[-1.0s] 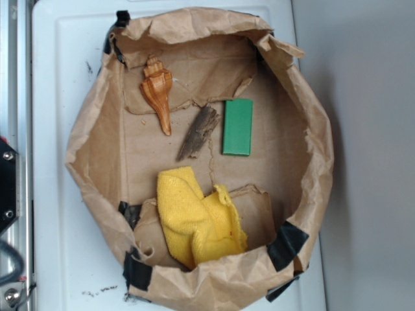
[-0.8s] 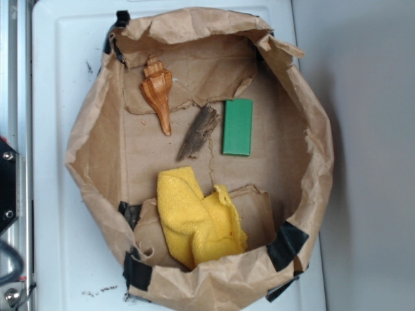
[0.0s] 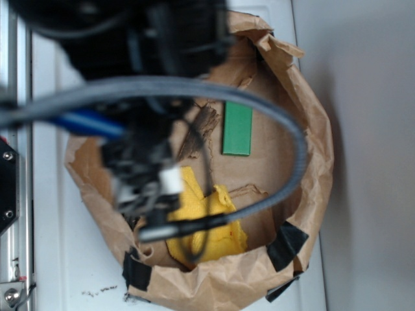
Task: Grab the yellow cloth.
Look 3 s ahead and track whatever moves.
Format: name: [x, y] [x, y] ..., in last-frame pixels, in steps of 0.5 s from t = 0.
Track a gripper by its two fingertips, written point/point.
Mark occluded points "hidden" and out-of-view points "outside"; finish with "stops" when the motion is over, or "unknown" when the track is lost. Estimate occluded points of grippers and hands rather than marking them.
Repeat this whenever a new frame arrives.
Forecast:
yellow cloth: [199, 219] [199, 219] [199, 219] [199, 219] [198, 222] [197, 222] [212, 194]
robot gripper: [125, 192]/[171, 181] [193, 198]/[235, 201] [196, 190]/[236, 192] [193, 215]/[229, 224] [190, 209]/[228, 227] [195, 211]/[216, 222] [209, 183]/[222, 190]

